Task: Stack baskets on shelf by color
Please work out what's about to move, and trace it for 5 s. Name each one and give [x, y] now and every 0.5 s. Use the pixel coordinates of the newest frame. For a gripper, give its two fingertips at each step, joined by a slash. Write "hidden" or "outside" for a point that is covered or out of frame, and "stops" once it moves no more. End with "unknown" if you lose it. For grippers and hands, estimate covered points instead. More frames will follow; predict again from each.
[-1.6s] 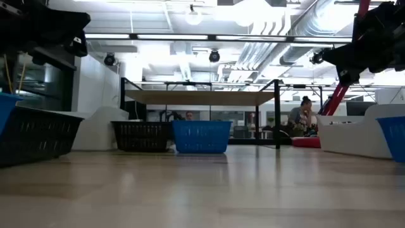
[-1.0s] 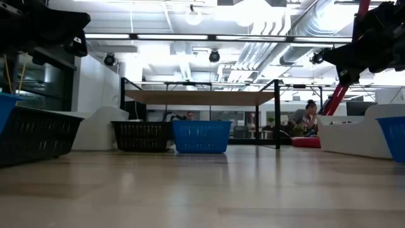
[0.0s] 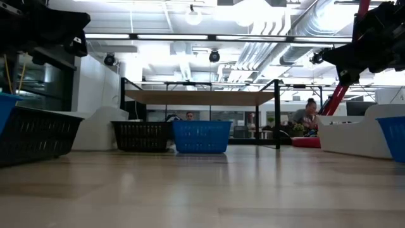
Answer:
blue plastic basket: [397, 139] [397, 139] [397, 139] [397, 139] [397, 139] [397, 139] [399, 136] [402, 132] [360, 105] [289, 64] [217, 22]
robot's right gripper: [322, 58]/[322, 58] [322, 58]/[322, 58] [322, 58]/[322, 58] outside outside outside outside outside outside outside [224, 18]/[224, 18]

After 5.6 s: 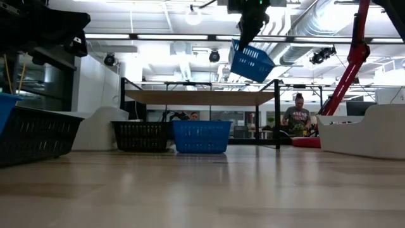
blue plastic basket: [251, 61] [253, 77] [253, 78] stops
robot's right gripper: [240, 51]/[240, 51] [238, 72]/[238, 72] [238, 75]/[238, 75] [236, 70]/[235, 69] [243, 11]/[241, 20] [266, 48]/[265, 50] [256, 66]/[256, 66] [256, 70]/[256, 70] [256, 69]/[256, 69] [265, 30]/[265, 30] [217, 67]/[216, 70]

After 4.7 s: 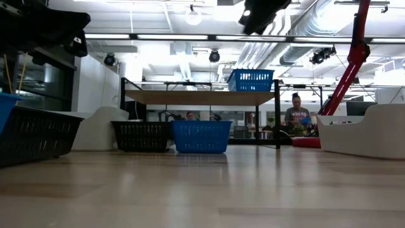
blue plastic basket: [201, 137] [201, 137] [201, 137] [202, 135] [223, 60] [229, 21] [241, 23] [260, 43] [258, 47] [252, 53] [251, 58]
robot's right gripper: [243, 35]/[243, 35] [206, 87]/[206, 91] [202, 129]/[203, 127] [202, 143]/[203, 141] [246, 34]/[246, 34] outside [260, 16]/[260, 16] [265, 37]/[265, 37] [267, 33]/[267, 33] [257, 56]/[257, 56] [256, 56]/[256, 56]

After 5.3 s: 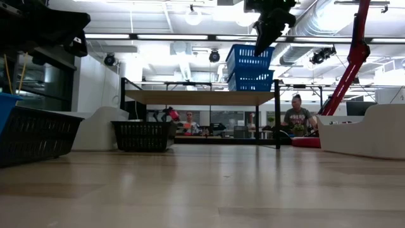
blue plastic basket: [250, 61] [250, 63] [250, 64] [250, 64] [248, 66] [246, 69] [247, 72] [247, 76] stops
robot's left gripper: [88, 17]/[88, 17] [88, 17]/[88, 17] [88, 17]/[88, 17] [88, 17]/[88, 17] [88, 17]/[88, 17] [88, 17]/[88, 17] [88, 17]/[88, 17] [88, 17]/[88, 17] [88, 17]/[88, 17] [88, 17]/[88, 17] outside
robot's right gripper: [256, 55]/[255, 55] [254, 55]/[253, 55] [254, 55]/[253, 54] [252, 52]/[252, 52] [249, 57]/[249, 57] [249, 58]/[249, 58] [252, 53]/[250, 53] [253, 52]/[253, 52] [277, 31]/[277, 31] outside outside

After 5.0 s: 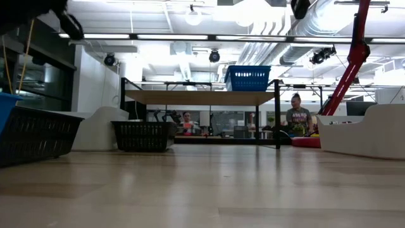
blue plastic basket: [4, 114] [4, 114] [4, 114] [4, 114] [4, 114] hidden [173, 3] [230, 18] [242, 45] [245, 52] [244, 70]
robot's left gripper: outside outside outside [20, 70]/outside [25, 143]/outside [73, 74]/[72, 74] outside [213, 6]/[213, 6] [227, 41]/[227, 41] [228, 40]/[229, 41] [226, 30]/[228, 31]

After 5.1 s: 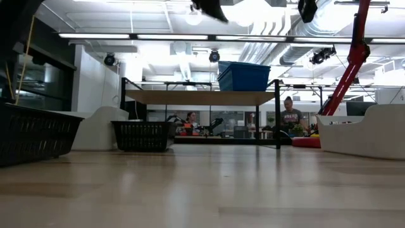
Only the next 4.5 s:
robot's left gripper: [224, 19]/[227, 20] outside outside outside outside outside outside stops
robot's right gripper: outside outside [228, 19]/[228, 19] [226, 51]/[226, 51] [226, 55]/[226, 55] [205, 45]/[205, 45] [211, 68]/[211, 68] [222, 73]/[222, 73] [225, 72]/[225, 72] [232, 27]/[232, 27]

